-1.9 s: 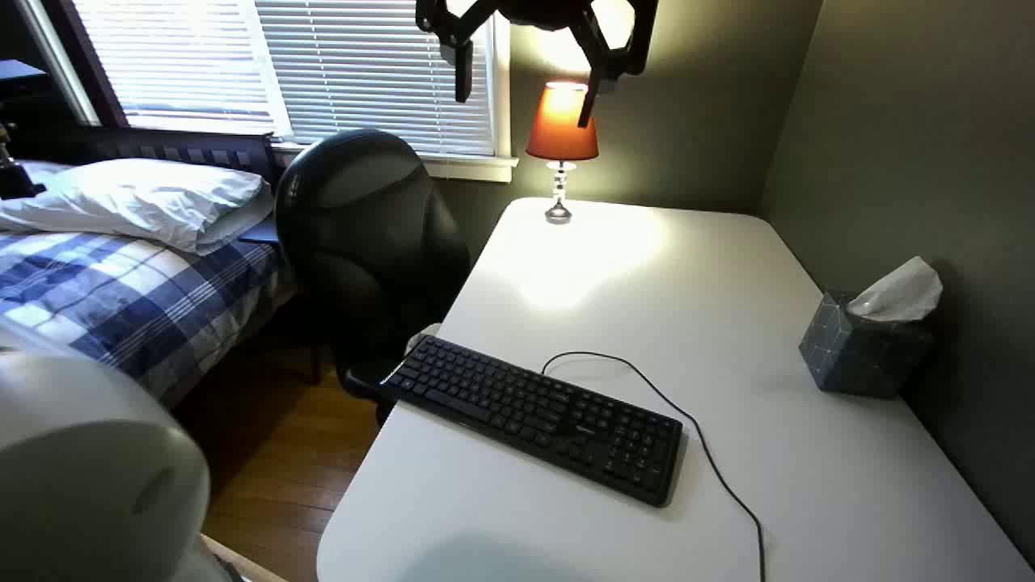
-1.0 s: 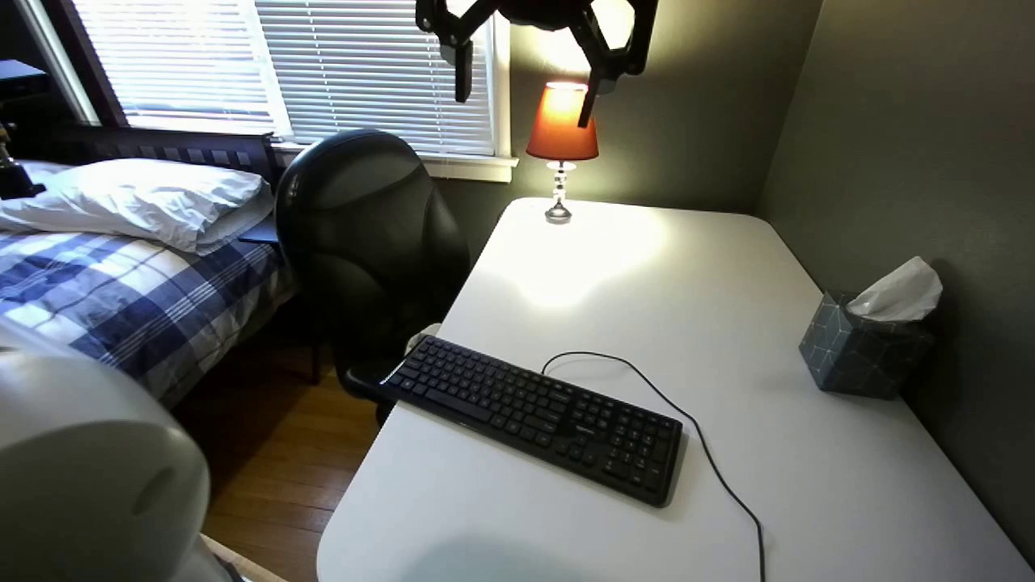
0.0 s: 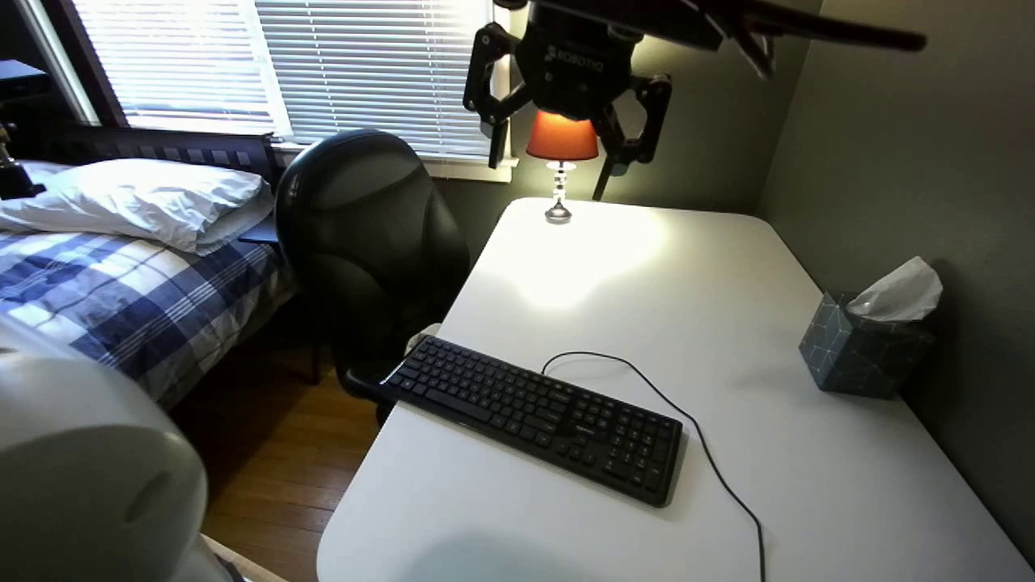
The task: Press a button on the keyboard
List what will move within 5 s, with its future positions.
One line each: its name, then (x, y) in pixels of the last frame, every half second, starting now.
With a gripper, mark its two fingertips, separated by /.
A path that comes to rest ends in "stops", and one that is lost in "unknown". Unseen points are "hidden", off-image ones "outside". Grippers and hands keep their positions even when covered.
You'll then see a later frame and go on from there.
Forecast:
gripper: (597, 198)/(503, 170) (607, 264)/(524, 230) (626, 307)/(553, 268) (639, 344)/(572, 302) (640, 352)/(574, 310) (640, 359)/(576, 317) (647, 388)/(586, 346) (632, 412)/(593, 384) (619, 416)/(614, 412) (622, 426)/(622, 426) (627, 437)/(626, 437)

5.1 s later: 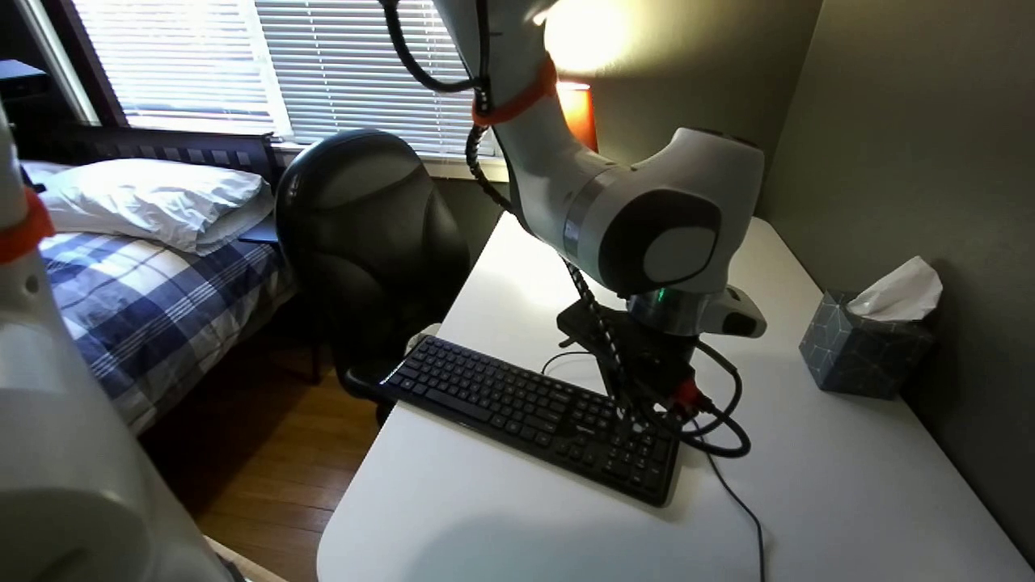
gripper: (627, 439)/(627, 438) (628, 450)/(627, 449) (623, 455)/(622, 454) stops

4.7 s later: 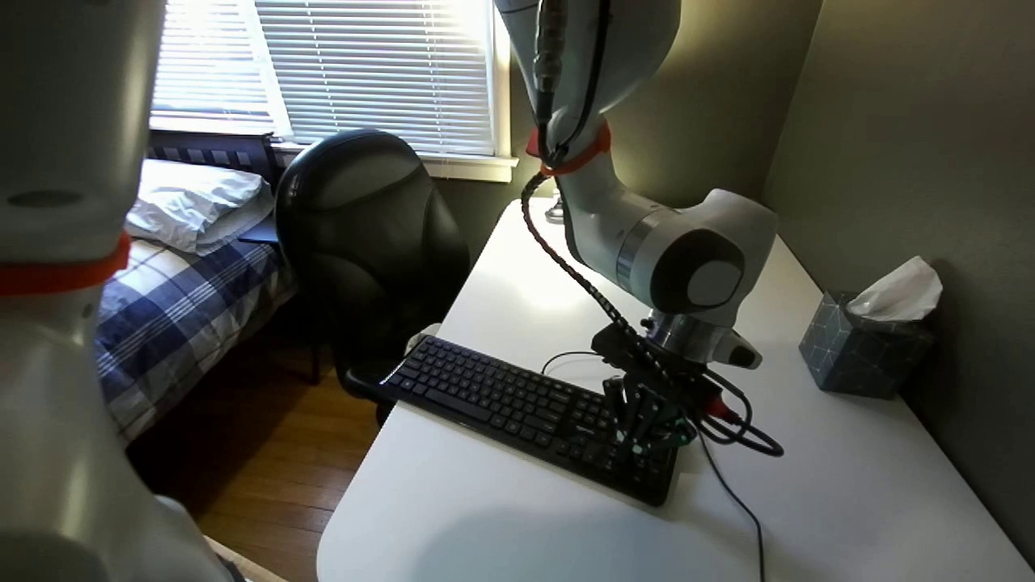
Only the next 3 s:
gripper: (624, 462)/(623, 461) (625, 461)/(624, 461) (631, 459)/(630, 458) (635, 453)/(633, 452) (653, 453)/(616, 427) (675, 441)/(613, 402) (681, 423)/(617, 385)

